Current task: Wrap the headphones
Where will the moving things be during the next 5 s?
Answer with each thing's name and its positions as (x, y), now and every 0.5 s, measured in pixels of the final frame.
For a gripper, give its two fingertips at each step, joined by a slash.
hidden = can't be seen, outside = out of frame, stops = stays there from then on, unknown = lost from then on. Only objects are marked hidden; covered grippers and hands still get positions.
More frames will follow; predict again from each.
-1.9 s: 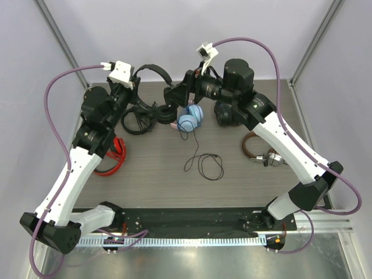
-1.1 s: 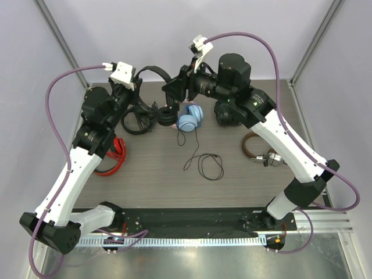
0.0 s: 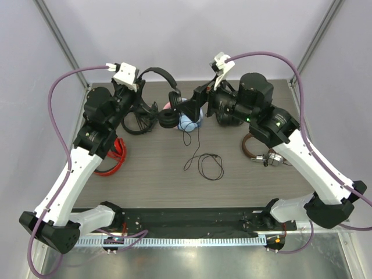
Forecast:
black over-ear headphones: (158, 98) (159, 100) (160, 99) (160, 95) (160, 92) (159, 91) (158, 87) (153, 84) (151, 84) (151, 85) (158, 92)
thin black headphone cable: (202, 150) (201, 152) (201, 151) (202, 148) (202, 147) (201, 147) (203, 143) (206, 140) (206, 139) (203, 139) (202, 137)
robot's left gripper: (144, 80)/(145, 80) (145, 82)/(146, 83) (146, 82)/(147, 82) (143, 76)/(143, 76) (142, 78)/(143, 78) (140, 75)/(141, 76) (139, 73)/(140, 73) (131, 75)/(132, 75) (126, 75)/(127, 75) (128, 76)/(129, 76) (140, 83)/(141, 84)
robot's right gripper: (177, 105)/(194, 91) (167, 108)/(184, 95) (172, 112)/(190, 98) (204, 141)/(220, 124) (189, 135)/(201, 116) (193, 118)/(193, 118) (211, 106)/(211, 106) (240, 96)/(240, 96) (247, 98)/(247, 98) (228, 85)/(229, 85) (193, 60)/(193, 60)

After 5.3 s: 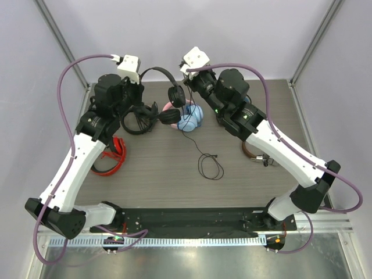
black over-ear headphones: (160, 95) (153, 86) (149, 81) (149, 80) (149, 80) (149, 81) (148, 81) (148, 81) (149, 81) (151, 84) (152, 85)
robot's left gripper: (142, 86)/(143, 86) (131, 87)/(132, 87) (131, 86)/(132, 86) (132, 85)/(133, 84) (132, 86)/(133, 85) (131, 86)/(132, 86) (130, 87)/(131, 86) (124, 88)/(138, 83) (121, 76)/(145, 73) (124, 77)/(140, 79) (129, 78)/(134, 79)
robot's right gripper: (183, 61)/(183, 61) (193, 84)/(219, 77) (185, 83)/(209, 82) (151, 104)/(170, 83) (149, 91)/(165, 74) (155, 76)/(170, 64) (159, 75)/(162, 72) (158, 75)/(162, 71) (160, 74)/(165, 70) (165, 75)/(169, 71) (166, 76)/(170, 72)

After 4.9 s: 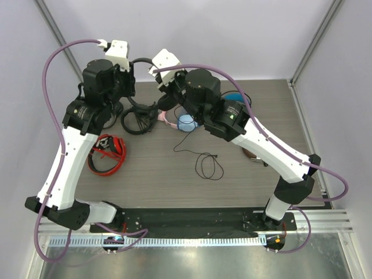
black over-ear headphones: (152, 84) (150, 84) (147, 81) (143, 79) (138, 77) (132, 74) (128, 72) (144, 71) (145, 62) (145, 58) (141, 55)
thin black headphone cable: (198, 137) (198, 135) (196, 133) (195, 131) (196, 128) (197, 125) (196, 125) (200, 125) (197, 121) (193, 117) (189, 115)
robot's left gripper: (127, 78)/(135, 79) (130, 79)/(131, 79) (123, 79)/(124, 79) (119, 75)/(120, 75) (119, 74)/(120, 74) (110, 71)/(111, 71) (103, 66)/(104, 66) (127, 67)/(128, 67) (132, 61)/(133, 61) (139, 63)/(140, 62) (135, 60)/(136, 60)
robot's right gripper: (166, 75)/(170, 71) (159, 82)/(179, 63) (200, 91)/(225, 71) (186, 134)/(203, 118) (183, 107)/(183, 107) (204, 85)/(204, 85) (201, 95)/(201, 95) (185, 91)/(185, 91) (167, 109)/(167, 109) (168, 115)/(168, 115) (163, 131)/(163, 131)

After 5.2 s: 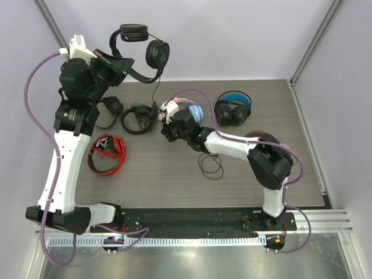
black over-ear headphones: (139, 53) (135, 59) (134, 63) (134, 66) (132, 66) (131, 66) (131, 66) (133, 66) (136, 67) (136, 66) (134, 64)
robot's left gripper: (132, 60)/(132, 59) (121, 66)/(122, 66) (120, 71)/(121, 70) (115, 73)/(116, 72) (113, 71)/(114, 70) (113, 71)/(114, 70) (114, 71)/(114, 70) (117, 71)/(118, 70) (125, 72)/(125, 72) stops
robot's right gripper: (162, 132)/(162, 132) (158, 142)/(158, 142) (144, 155)/(144, 155) (164, 141)/(182, 124) (165, 108)/(185, 98) (156, 108)/(175, 100) (161, 114)/(179, 105) (157, 109)/(158, 109) (161, 94)/(161, 94) (158, 81)/(158, 81) (157, 108)/(157, 108)

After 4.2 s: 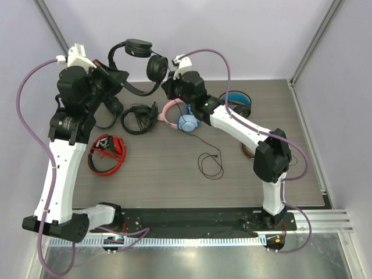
black over-ear headphones: (138, 67) (135, 65) (133, 63) (131, 65) (132, 72) (135, 76) (137, 79) (145, 83) (154, 87) (164, 93) (165, 95)
thin black headphone cable: (191, 120) (189, 120) (188, 120) (187, 121) (186, 125) (185, 129) (186, 131) (190, 133) (192, 136) (196, 142) (198, 143)
robot's left gripper: (126, 73)/(127, 72) (129, 74)/(130, 73) (124, 71)/(125, 71) (114, 71)/(114, 70) (112, 75)/(112, 75) (116, 78)/(117, 77) (111, 79)/(111, 79) (120, 84)/(121, 83) (130, 86)/(131, 85) (145, 91)/(145, 90) (148, 95)/(149, 95)
robot's right gripper: (163, 86)/(163, 86) (155, 85)/(156, 85) (158, 118)/(158, 117) (150, 131)/(150, 131) (157, 137)/(157, 137) (153, 141)/(153, 141) (153, 148)/(153, 148) (156, 149)/(156, 149) (159, 137)/(159, 136) (168, 115)/(168, 115) (200, 107)/(205, 103)

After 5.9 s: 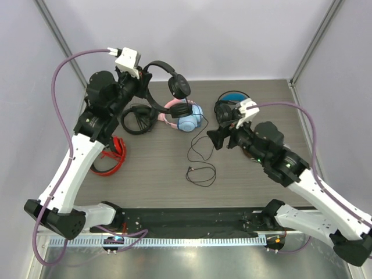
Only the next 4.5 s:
black over-ear headphones: (167, 89) (171, 83) (168, 81) (167, 84) (165, 85) (166, 81) (167, 76) (168, 76) (169, 77) (171, 81)
thin black headphone cable: (201, 145) (203, 142) (204, 139) (204, 139) (202, 138) (194, 143) (186, 148) (189, 148) (192, 149) (195, 151)
robot's left gripper: (151, 74)/(152, 74) (155, 72)/(155, 72) (150, 75)/(151, 75) (149, 77)/(150, 77) (146, 80)/(147, 80) (143, 79)/(144, 79) (145, 71)/(146, 71) (150, 70)/(150, 70) (151, 71)/(152, 71) (154, 73)/(155, 73)
robot's right gripper: (208, 131)/(225, 123) (198, 131)/(214, 121) (195, 122)/(197, 121) (196, 115)/(196, 115) (194, 101)/(195, 101) (154, 134)/(154, 134) (152, 154)/(152, 153) (158, 151)/(158, 150) (171, 138)/(171, 138) (179, 129)/(180, 129)

